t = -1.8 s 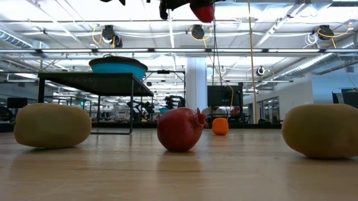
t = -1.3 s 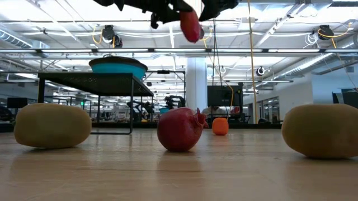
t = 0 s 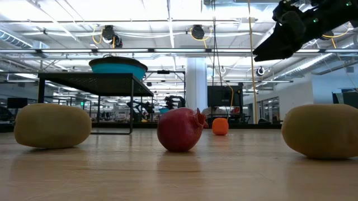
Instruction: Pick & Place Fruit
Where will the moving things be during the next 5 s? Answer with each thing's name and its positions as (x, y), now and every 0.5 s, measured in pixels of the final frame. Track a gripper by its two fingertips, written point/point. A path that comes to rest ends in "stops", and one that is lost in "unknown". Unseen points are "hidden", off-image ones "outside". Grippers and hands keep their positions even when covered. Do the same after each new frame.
red mango: hidden hidden hidden hidden hidden hidden hidden (157, 6) (151, 1) (149, 4) (143, 20)
robot's left gripper: outside outside outside outside outside outside (145, 17)/outside outside outside outside (138, 19)/(145, 15)

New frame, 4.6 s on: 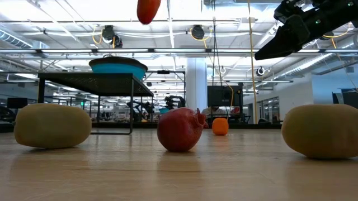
red mango: (149, 6) (141, 23) (134, 41) (128, 56) hidden hidden hidden hidden hidden hidden hidden
robot's left gripper: outside (136, 24)/(142, 19) (126, 41)/(134, 36) (127, 56)/(134, 51) (127, 66)/(134, 61) (126, 70)/(134, 65) (125, 70)/(135, 64) (125, 70)/(136, 63) (133, 35)/(139, 27) outside outside
robot's right gripper: (255, 57)/(255, 59) (255, 57)/(255, 59) (256, 59)/(256, 60) (262, 59)/(262, 59) (266, 59)/(266, 59) stops

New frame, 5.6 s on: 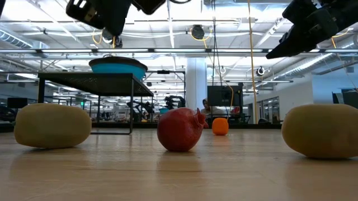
brown kiwi: (53, 126) (53, 126) (53, 126) (53, 126) (53, 126) (54, 125) (112, 47) hidden hidden hidden hidden
robot's left gripper: (115, 42)/(116, 41) (80, 59)/(91, 52) (64, 75)/(87, 69) (31, 113)/(53, 113) (24, 144)/(51, 146) (32, 144)/(45, 146) (109, 64)/(121, 44) outside outside outside outside

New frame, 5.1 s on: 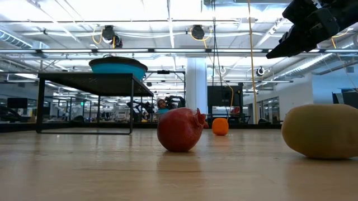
brown kiwi: hidden hidden hidden (150, 4) (132, 25) (120, 37) (112, 43) (110, 45) hidden hidden hidden
robot's left gripper: outside outside outside (149, 29)/(160, 14) (127, 42)/(136, 37) (115, 43)/(123, 42) (107, 51)/(115, 50) (103, 53)/(111, 52) (110, 64)/(118, 62) (107, 72)/(115, 72) (106, 75)/(114, 75)
robot's right gripper: (267, 58)/(267, 58) (267, 58)/(267, 58) (267, 58)/(267, 58) (267, 58)/(267, 58) (267, 58)/(267, 58) (267, 58)/(267, 58) (270, 55)/(270, 56) (265, 53)/(265, 53) (271, 45)/(271, 45) (273, 44)/(273, 45) (271, 47)/(271, 47)

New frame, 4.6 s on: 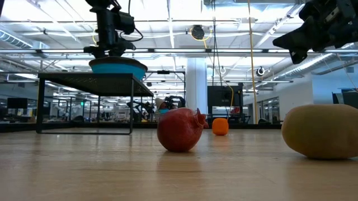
robot's left gripper: (106, 72)/(114, 72) (106, 75)/(114, 75) (104, 76)/(116, 75) (107, 51)/(117, 49) (115, 14)/(117, 12) outside outside outside (96, 3)/(96, 3) (80, 15)/(79, 14) (65, 10)/(65, 10)
robot's right gripper: (273, 44)/(273, 45) (271, 47)/(271, 47) (271, 47)/(271, 47) (271, 47)/(271, 47) (272, 44)/(272, 44) (282, 30)/(282, 30) (282, 29)/(282, 29) (281, 9)/(281, 9) outside outside outside

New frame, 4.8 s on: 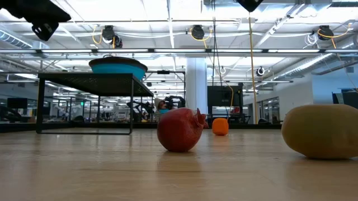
robot's left gripper: (70, 19)/(70, 18) (70, 19)/(70, 19) (80, 40)/(80, 40) (75, 43)/(75, 43) (74, 42)/(74, 42) (74, 42)/(74, 42) (75, 42)/(74, 42) (74, 42)/(74, 42) (75, 42)/(74, 41) (75, 43)/(74, 41) (75, 46)/(73, 44)
robot's right gripper: outside (260, 14)/(260, 14) (273, 52)/(273, 52) (309, 73)/(308, 73) (353, 53)/(323, 70) (353, 48)/(316, 75) (353, 48)/(315, 75) (351, 48)/(314, 75) (346, 45)/(294, 82) (341, 40)/(289, 82) (341, 96)/(288, 117)

